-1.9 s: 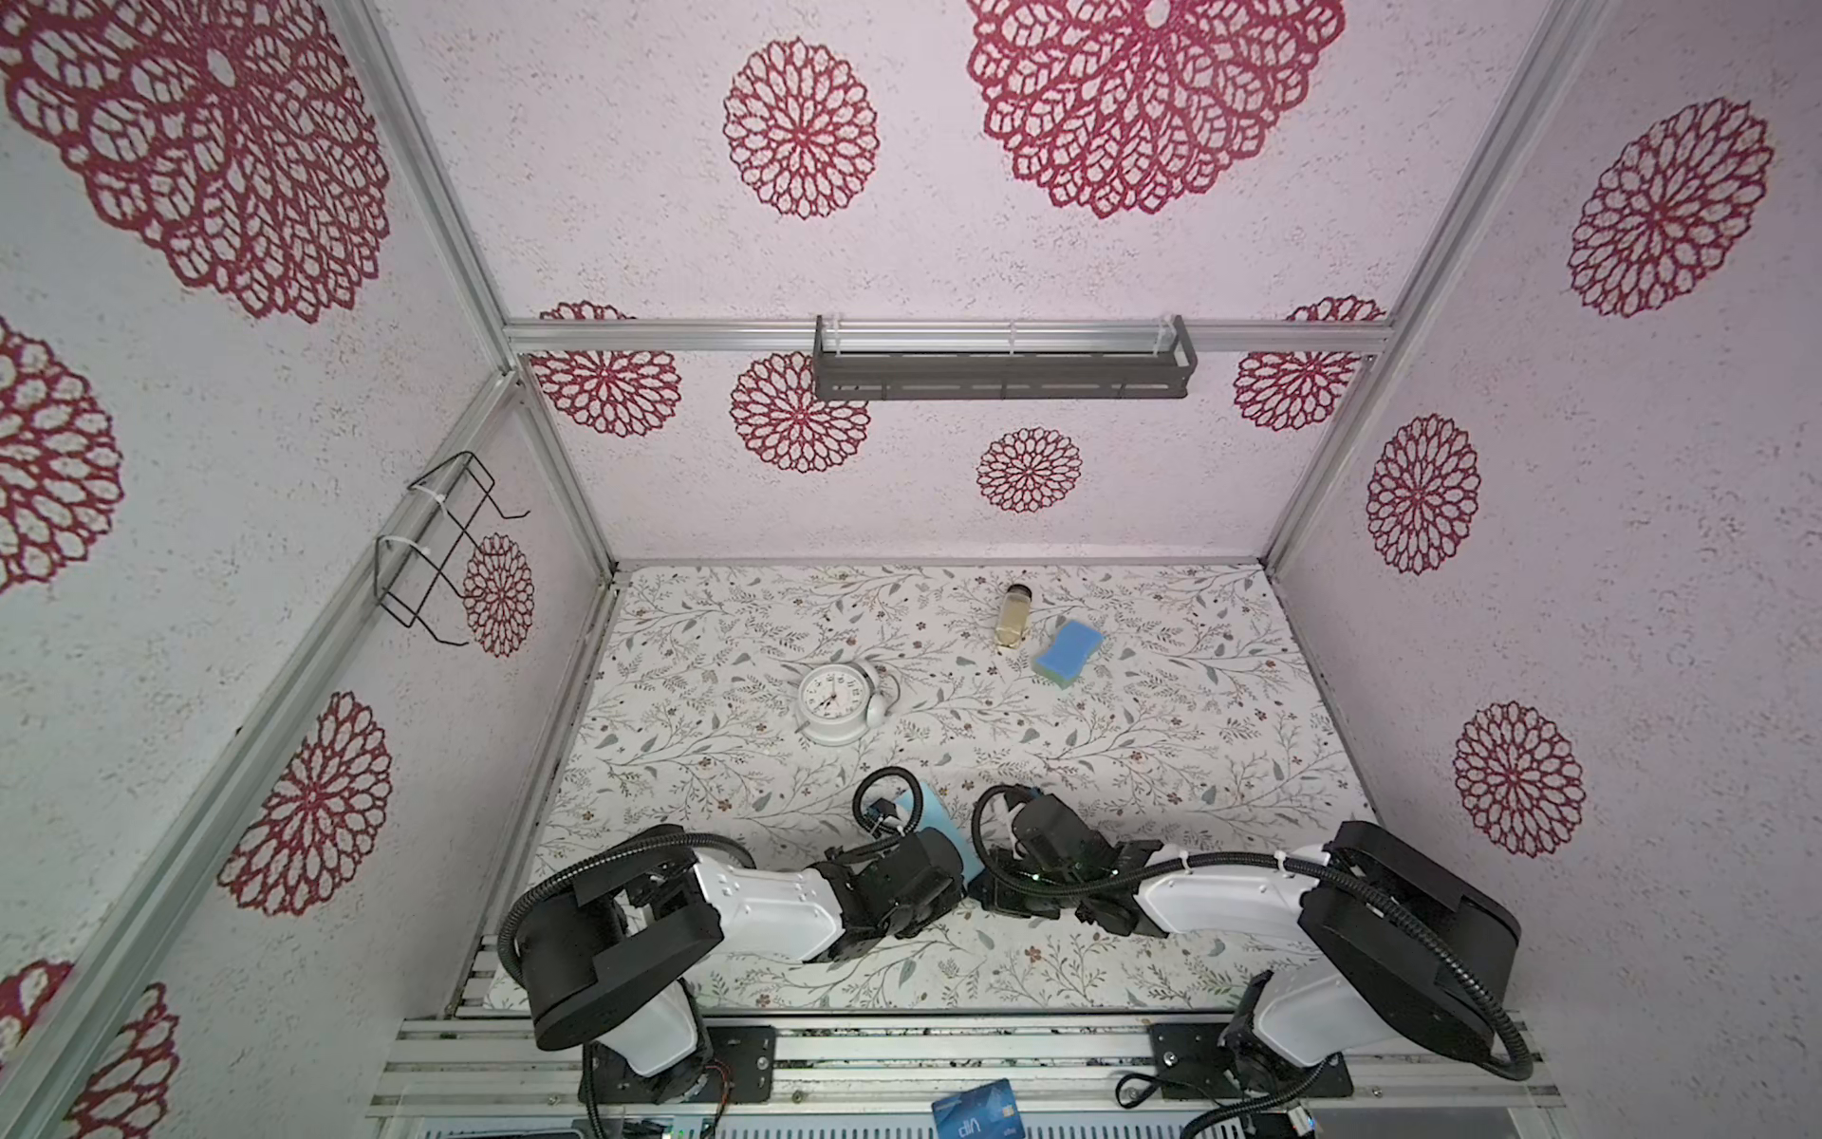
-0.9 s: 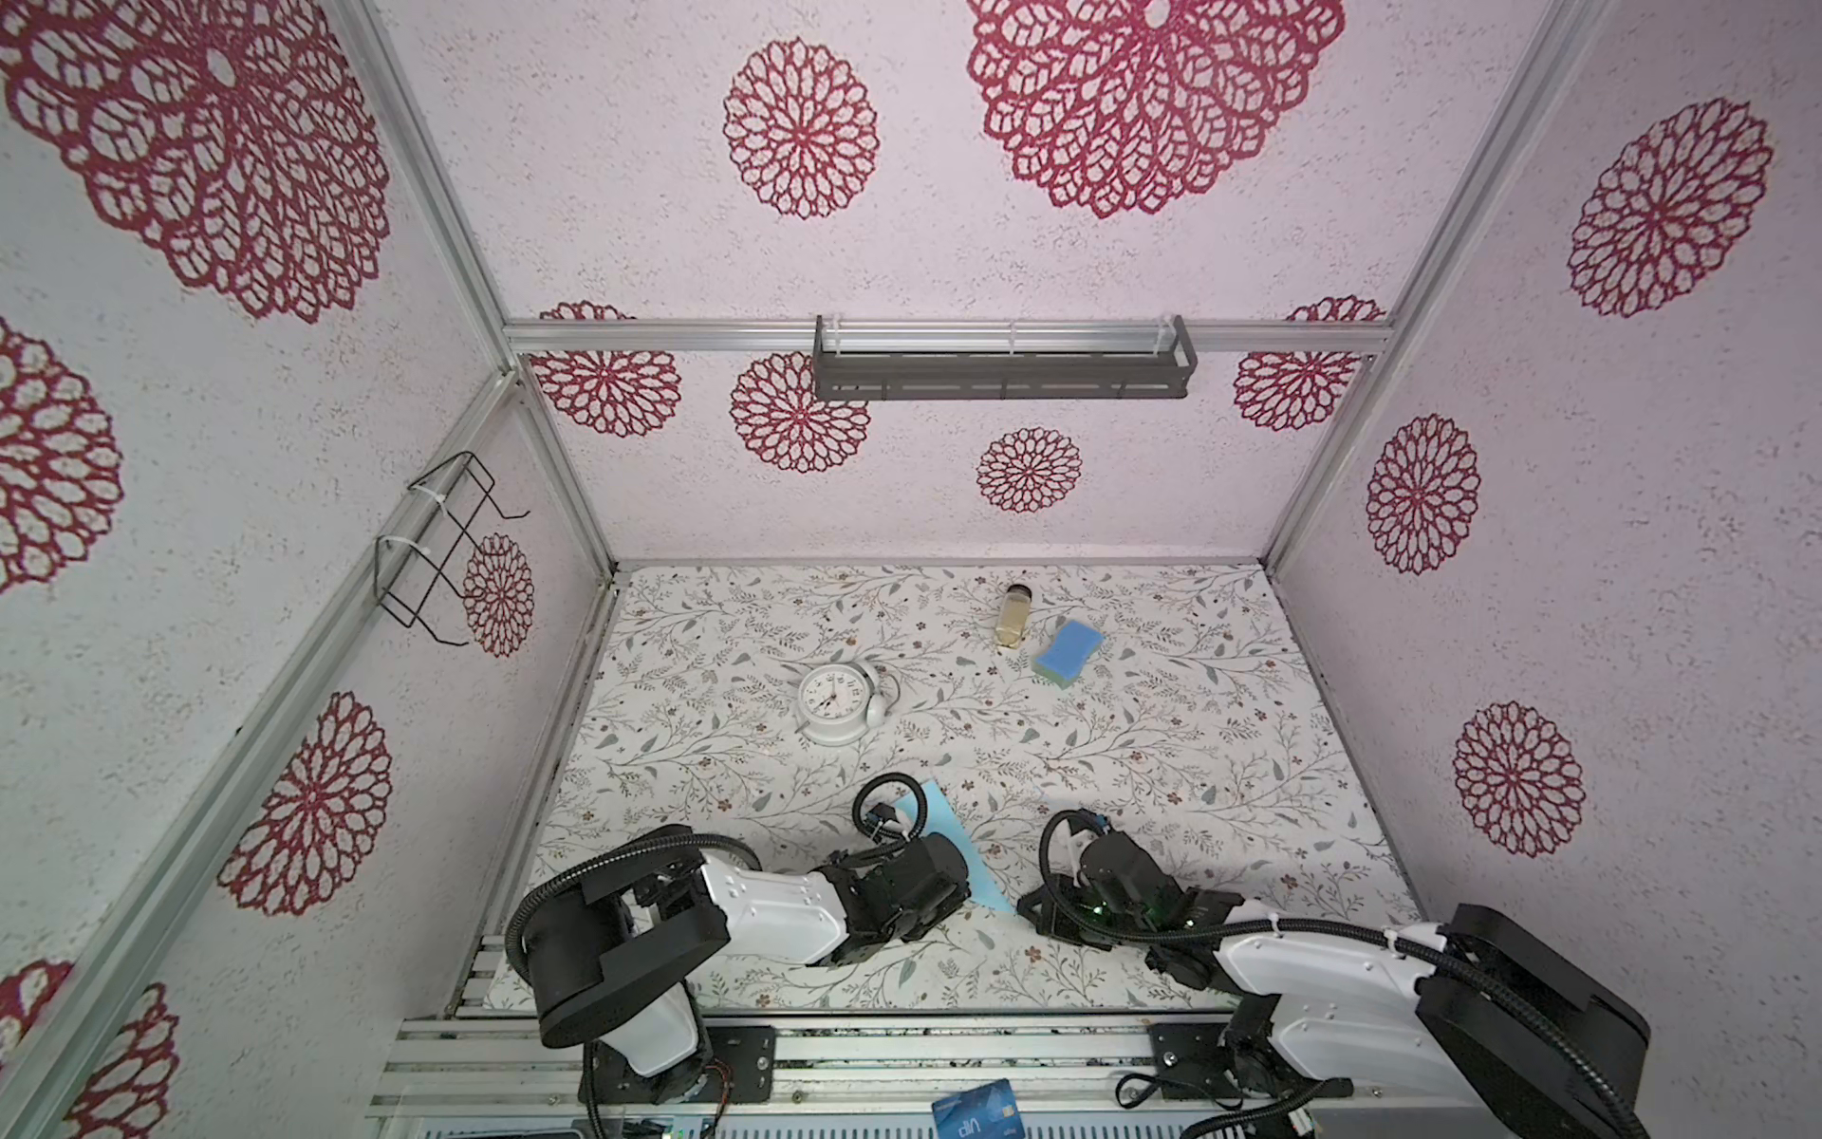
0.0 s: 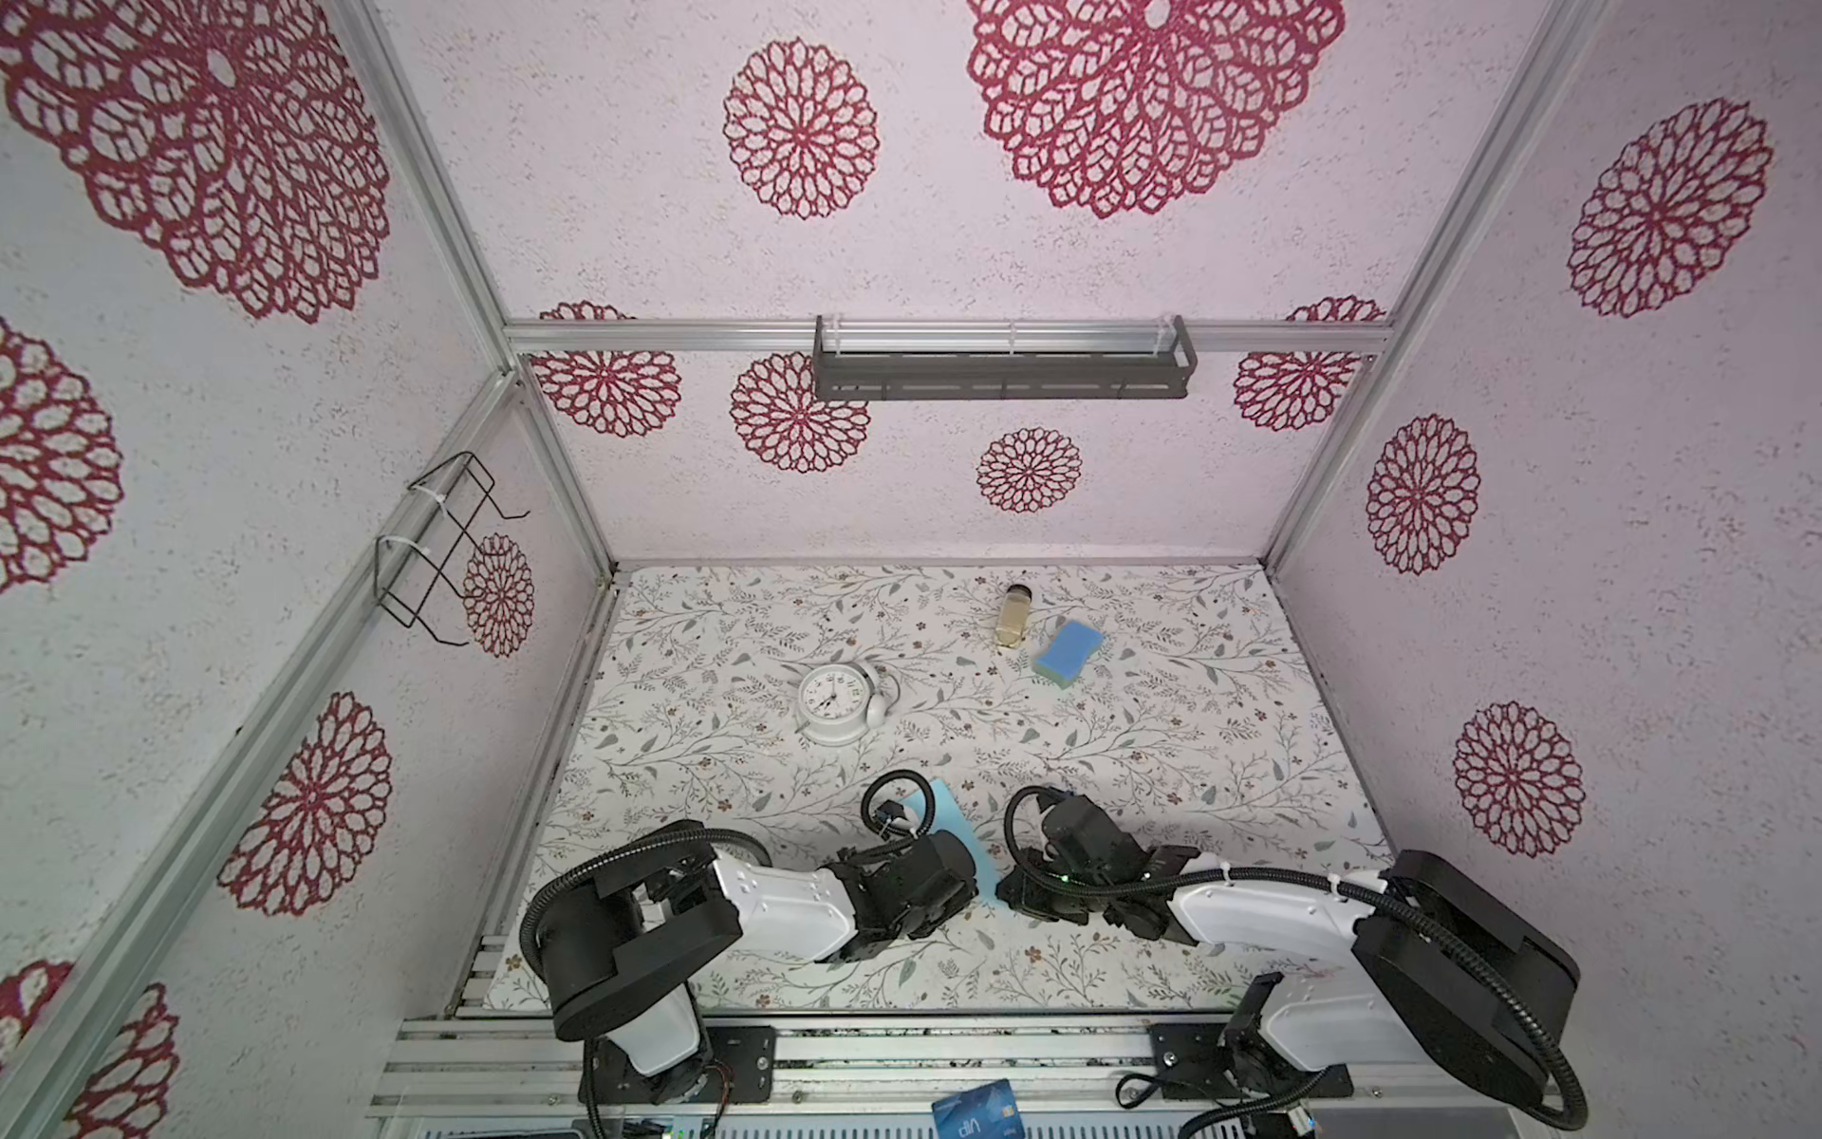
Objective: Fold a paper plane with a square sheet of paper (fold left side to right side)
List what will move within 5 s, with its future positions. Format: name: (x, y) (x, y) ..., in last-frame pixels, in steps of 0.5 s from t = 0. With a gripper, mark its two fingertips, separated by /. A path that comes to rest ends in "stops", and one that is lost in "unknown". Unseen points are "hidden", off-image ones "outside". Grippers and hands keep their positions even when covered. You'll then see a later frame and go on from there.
robot's left gripper: (966, 883)/(967, 882) (979, 877)/(980, 876) (988, 891)/(990, 891) (968, 897)/(969, 897) (911, 892)/(912, 891) (867, 890)/(868, 890) (926, 864)/(928, 864) (958, 868)/(959, 868) stops

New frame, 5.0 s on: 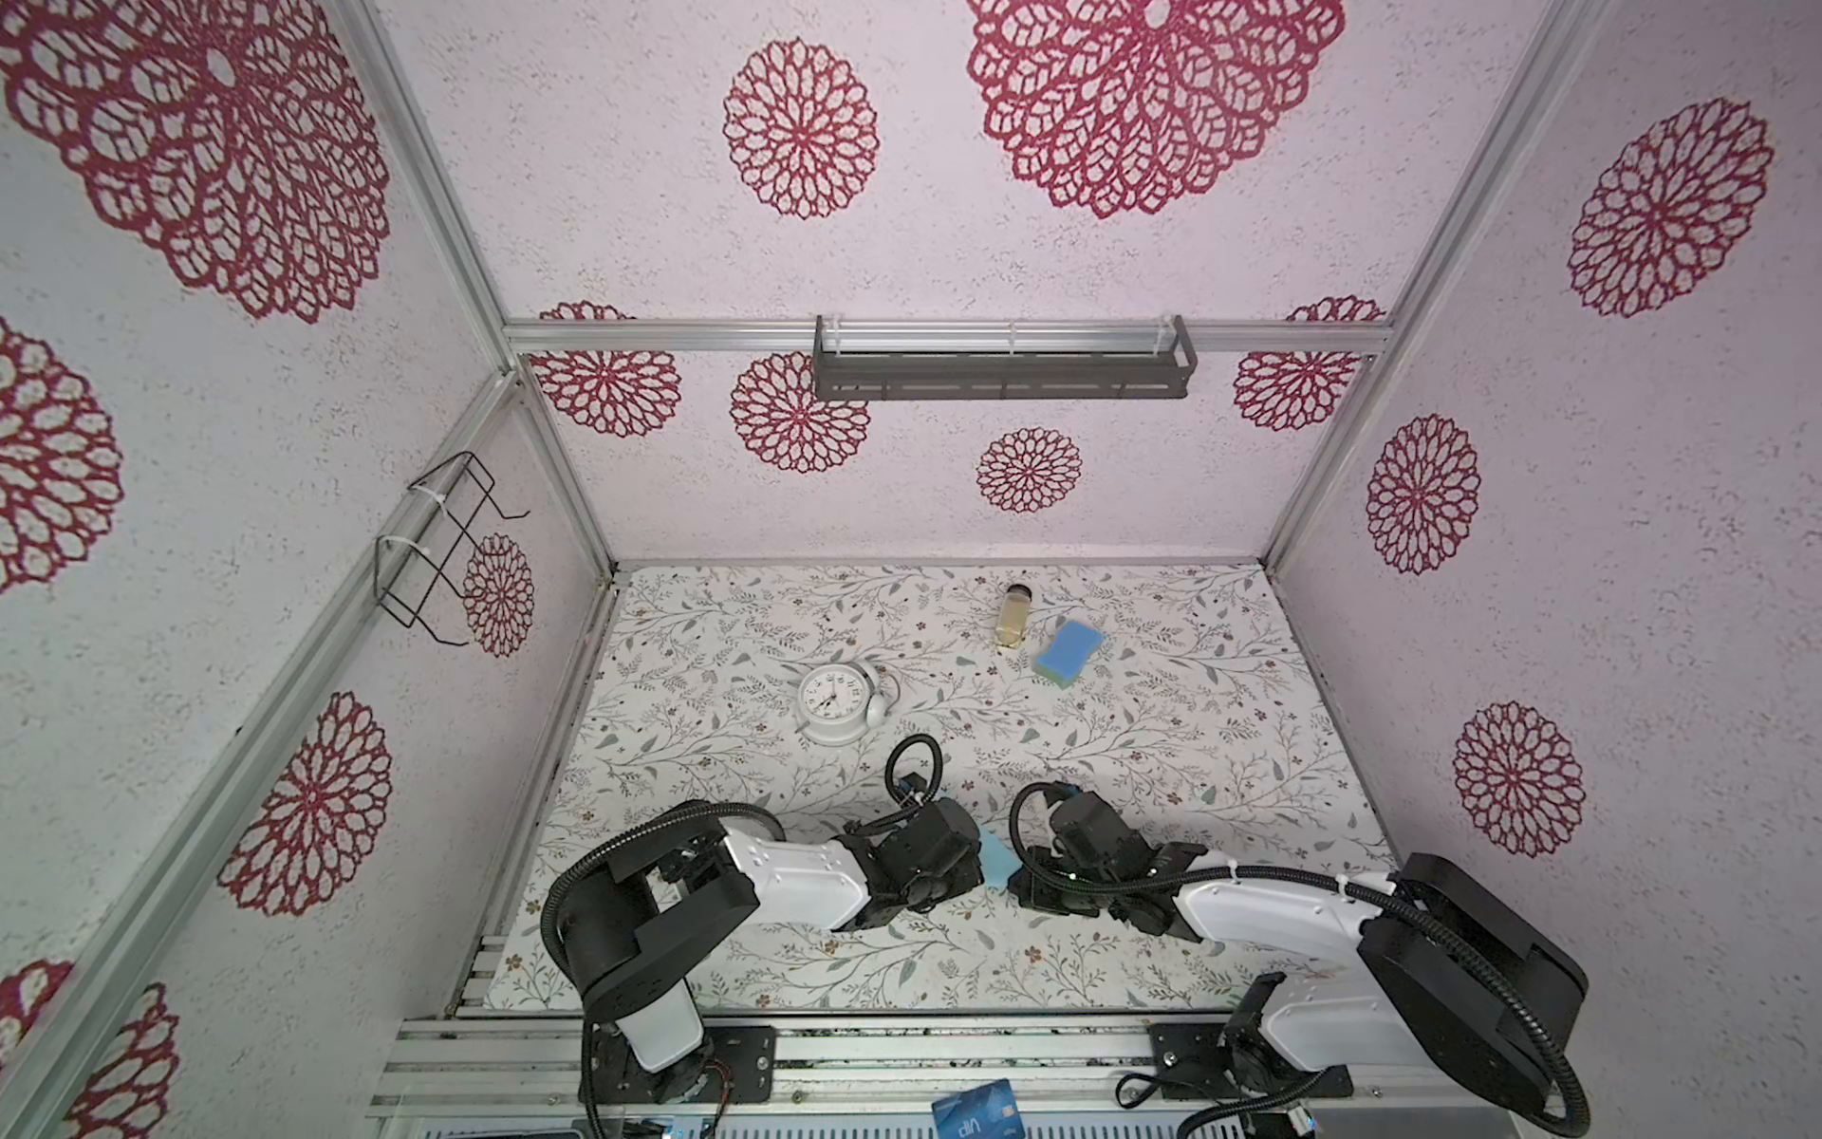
robot's left gripper: (970, 866)/(972, 865) (971, 867)/(972, 866) (969, 868)/(970, 868) (971, 868)/(972, 867) (994, 857)/(995, 857) (987, 862)/(988, 862) (965, 876)/(966, 876) (935, 893)/(937, 893) (922, 898)/(924, 897) (935, 888)/(948, 882) (947, 884)/(961, 877)
robot's right gripper: (1011, 884)/(1013, 884) (1020, 877)/(1021, 877) (1031, 871)/(1033, 871) (1058, 864)/(1059, 864) (1058, 864)/(1059, 865) (1041, 858)/(1043, 859) (1041, 866)/(1043, 866) (1041, 865)/(1043, 866) (1046, 875)/(1048, 875) stops

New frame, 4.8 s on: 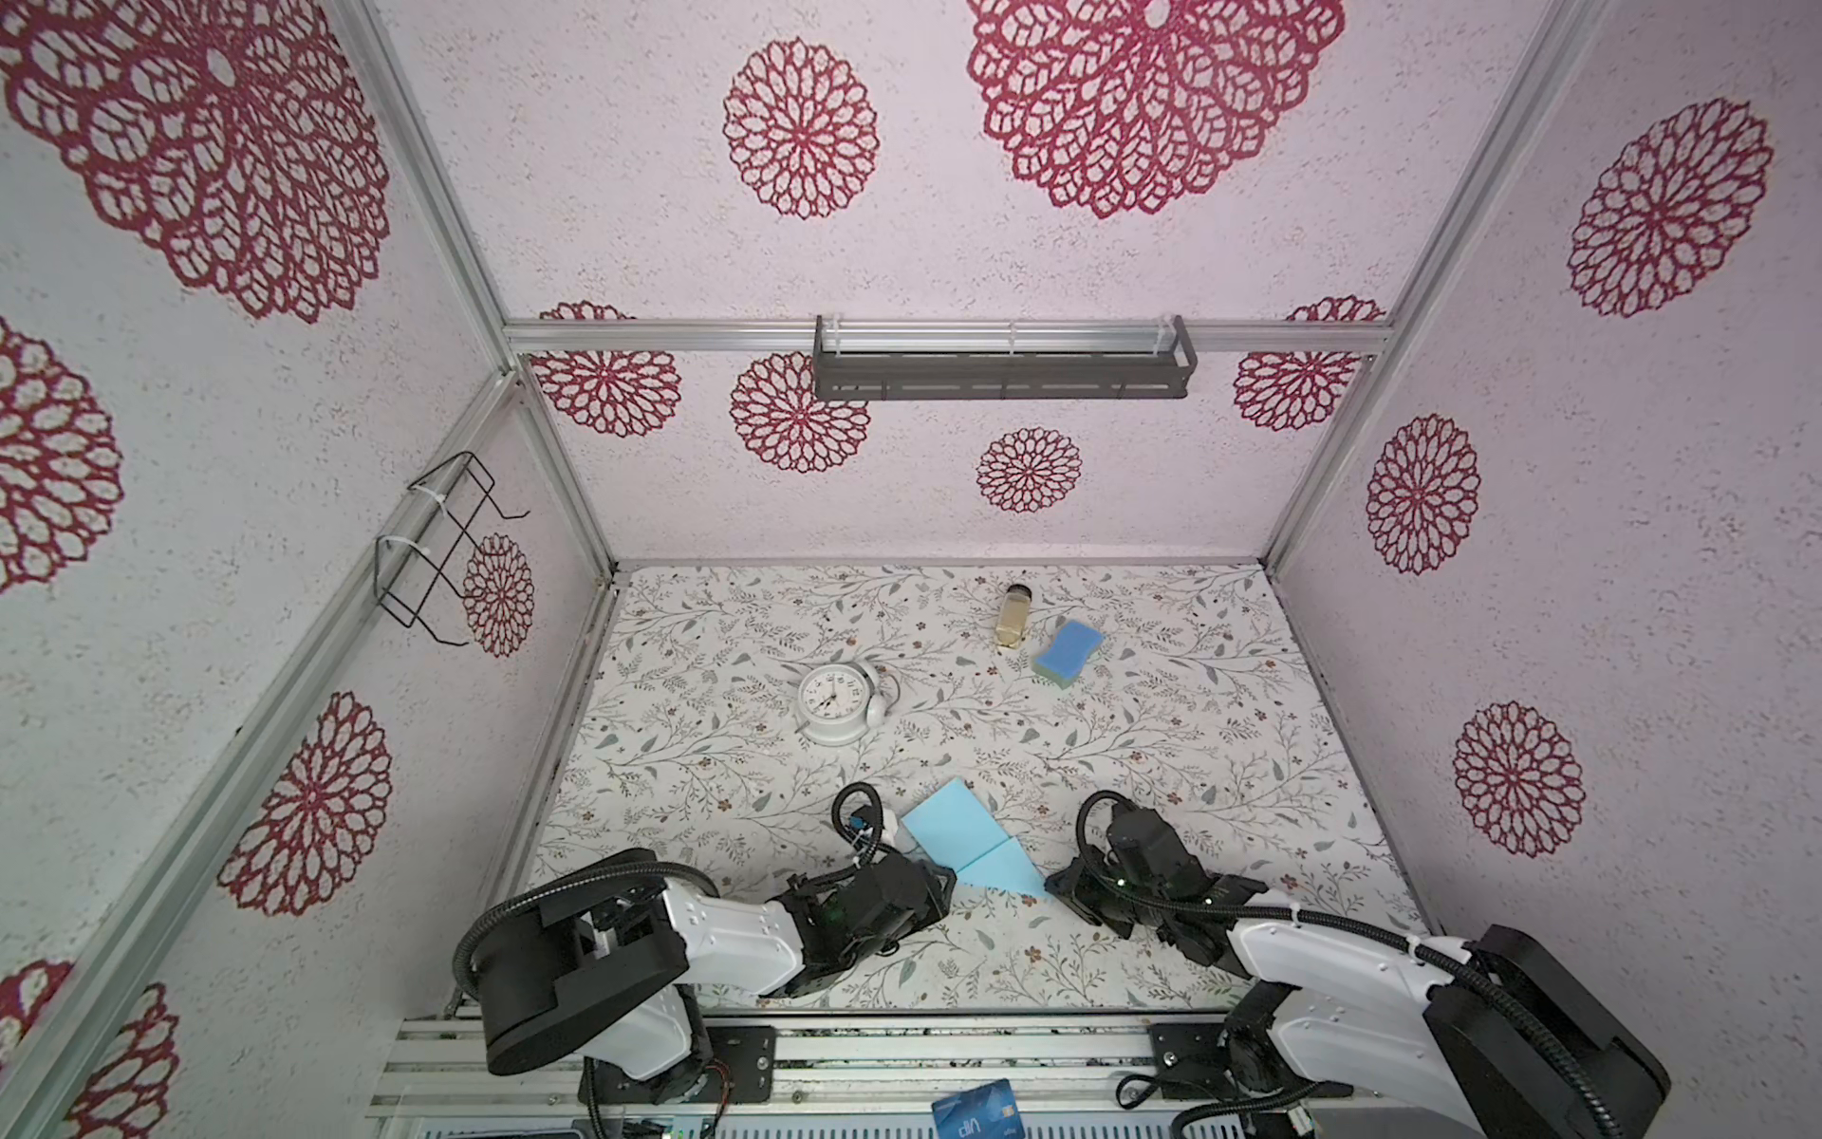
robot's left gripper: (940, 884)/(954, 877) (953, 881)/(967, 874) (947, 879)/(963, 871) (942, 880)/(959, 872) (961, 867)/(972, 861) (962, 848)/(963, 848) (973, 823)/(974, 823) (986, 828)/(987, 828) (985, 832)/(986, 831) (985, 834)/(986, 833) (946, 818)/(971, 804)
robot's right gripper: (1047, 884)/(1049, 886) (1048, 884)/(1049, 885) (1049, 884)/(1050, 885) (1049, 884)/(1050, 886) (1049, 884)/(1050, 886) (1051, 865)/(1054, 867) (1025, 866)/(1051, 862) (1007, 869)/(1033, 860) (1006, 872)/(1028, 862) (1007, 871)/(1015, 867) (1004, 879)/(1006, 878)

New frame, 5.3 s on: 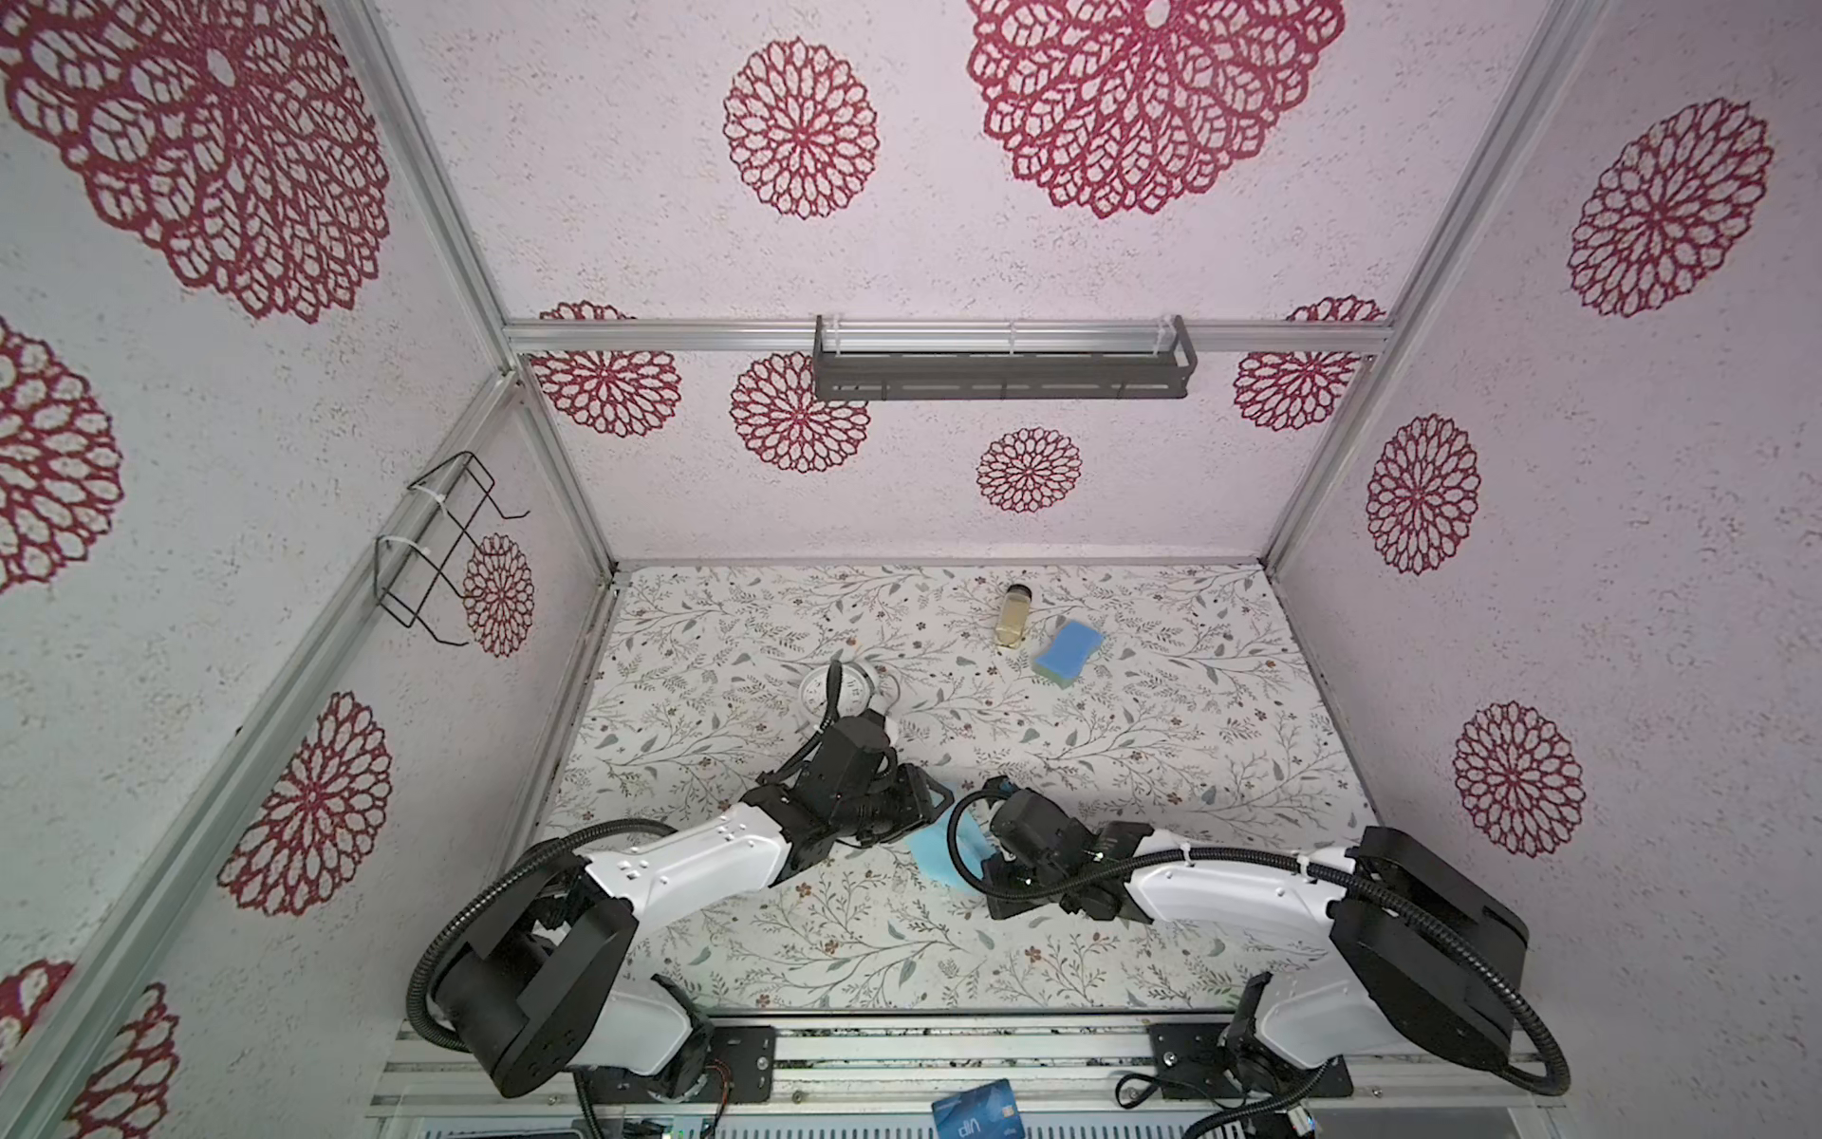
robot's left gripper: (935, 808)/(952, 799) (941, 837)/(942, 837) (968, 859)/(969, 859) (958, 875)/(960, 874) stops

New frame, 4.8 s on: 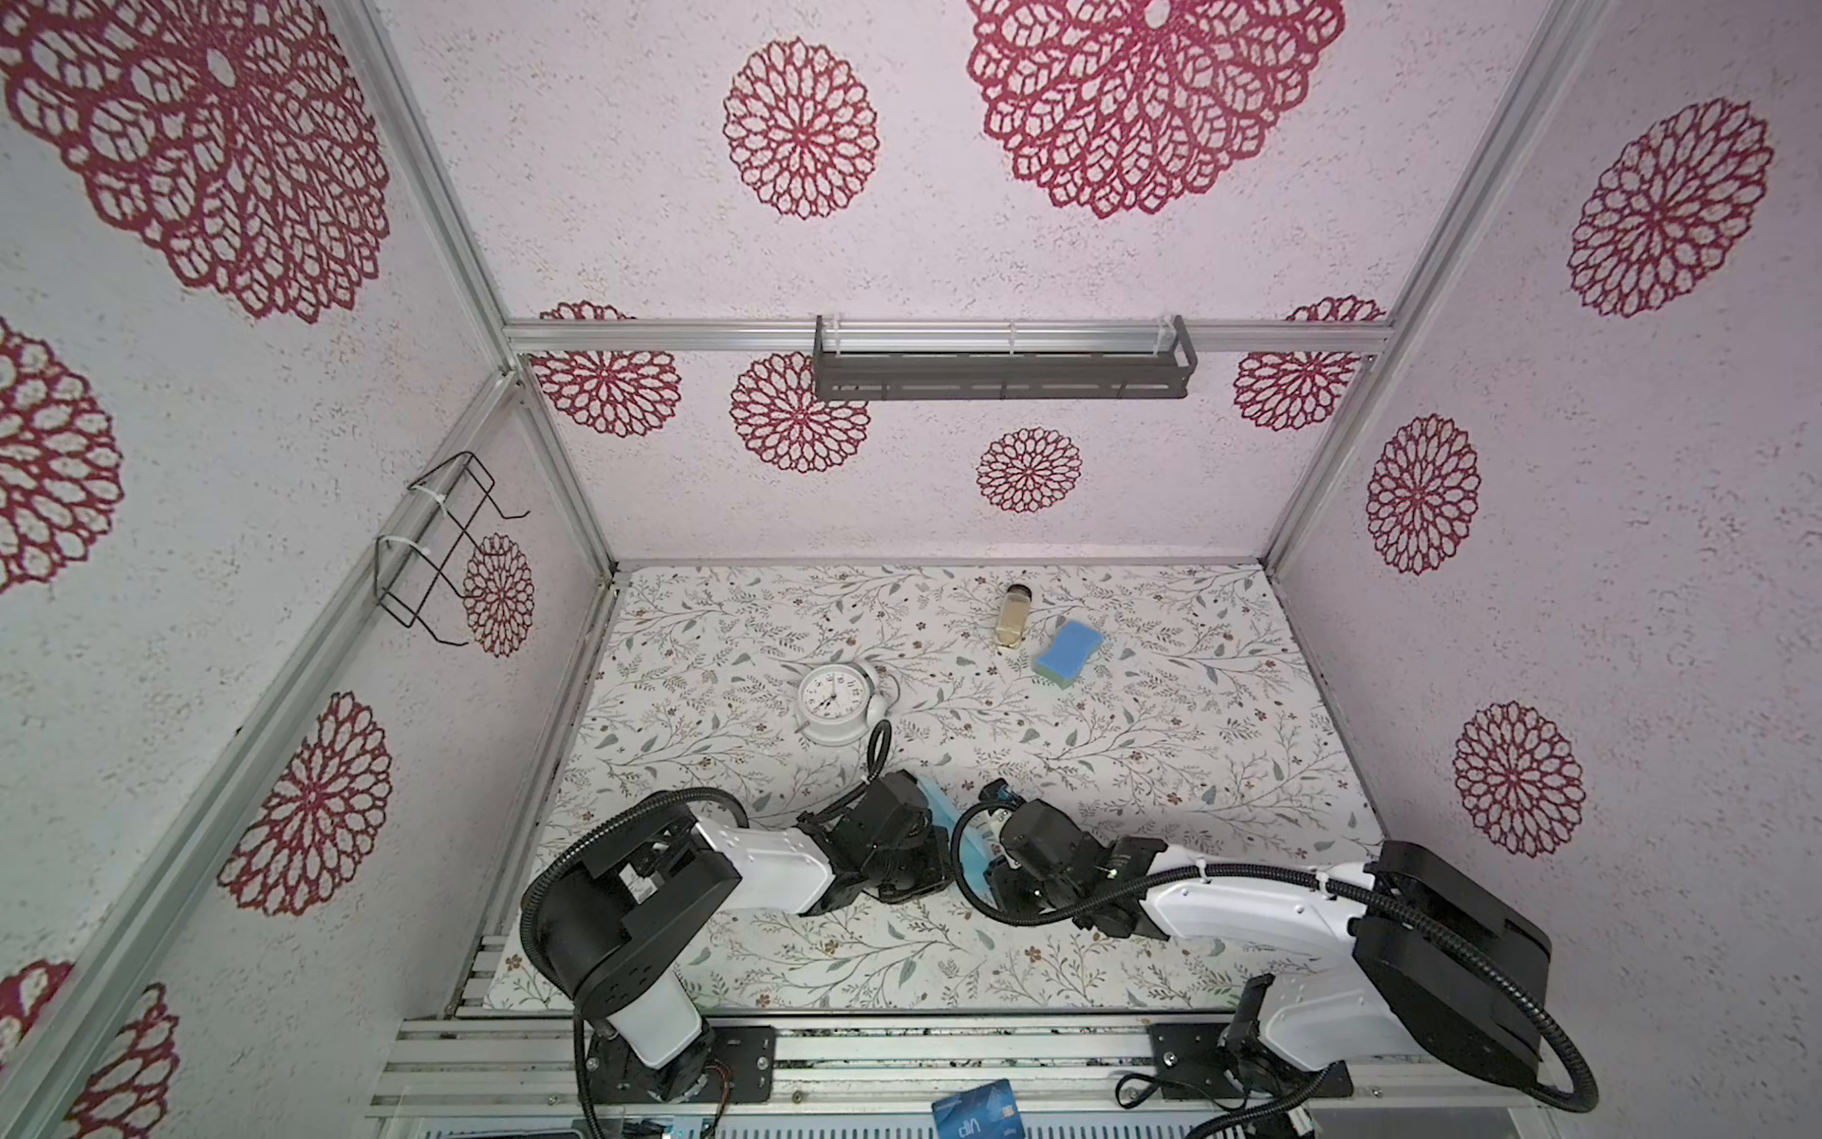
robot's left gripper: (959, 873)/(961, 872) (960, 873)/(962, 872) (945, 852)/(947, 852) (952, 851)/(954, 850) (967, 844)/(968, 844) (962, 839)/(963, 838) (961, 837)/(962, 836) (962, 835)/(963, 835) (964, 821)/(965, 821) (965, 835)/(966, 834) (949, 845)/(951, 845)

